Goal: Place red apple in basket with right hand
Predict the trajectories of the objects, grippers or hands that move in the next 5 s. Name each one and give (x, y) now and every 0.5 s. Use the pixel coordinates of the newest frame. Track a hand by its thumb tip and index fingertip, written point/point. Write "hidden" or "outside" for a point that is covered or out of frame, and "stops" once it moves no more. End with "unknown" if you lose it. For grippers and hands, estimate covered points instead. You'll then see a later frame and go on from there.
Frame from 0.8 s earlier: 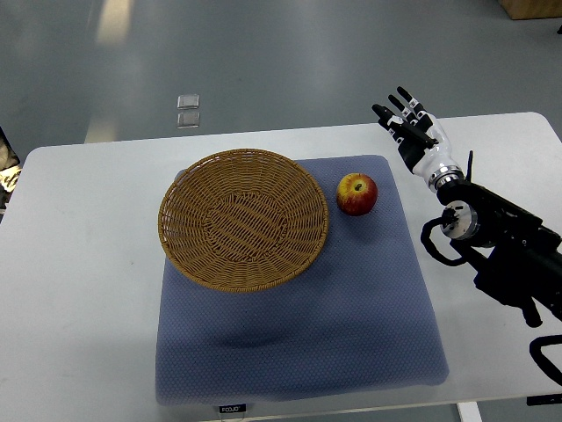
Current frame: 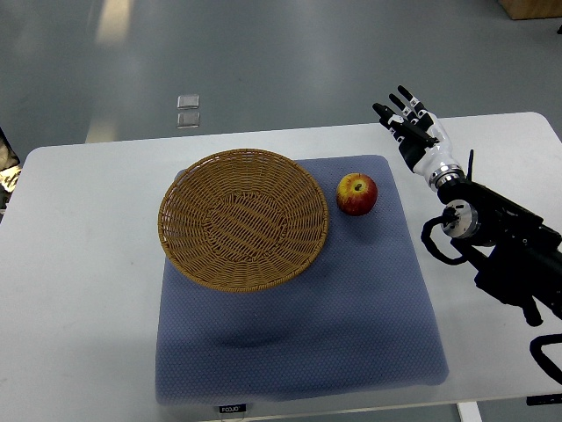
black and white robot hand: (375, 106)/(400, 87) (376, 101)/(401, 83) (379, 91)/(405, 71) (370, 84)/(392, 52) (346, 114)/(341, 51) (369, 172)/(325, 121) (382, 198)/(332, 162) (376, 210)/(326, 177) (375, 212)/(326, 180) (371, 212)/(328, 184) (367, 207)/(331, 183)

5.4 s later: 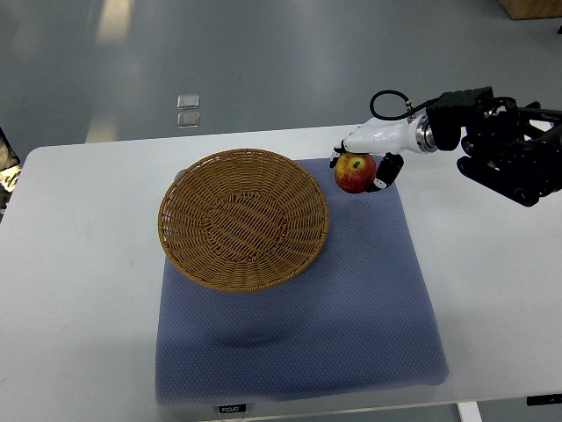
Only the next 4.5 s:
red apple: (355, 172) (310, 180) (264, 188) (257, 214) (243, 220) (246, 217) (250, 214) stops
black and white robot hand: (368, 189)/(332, 165) (325, 196)/(285, 174) (281, 204)/(238, 184) (275, 228)/(231, 207) (269, 228)/(214, 200) (278, 186)/(231, 143) (287, 143)/(250, 86) (305, 123)/(285, 73) (325, 111)/(324, 72) (346, 98)/(364, 71)

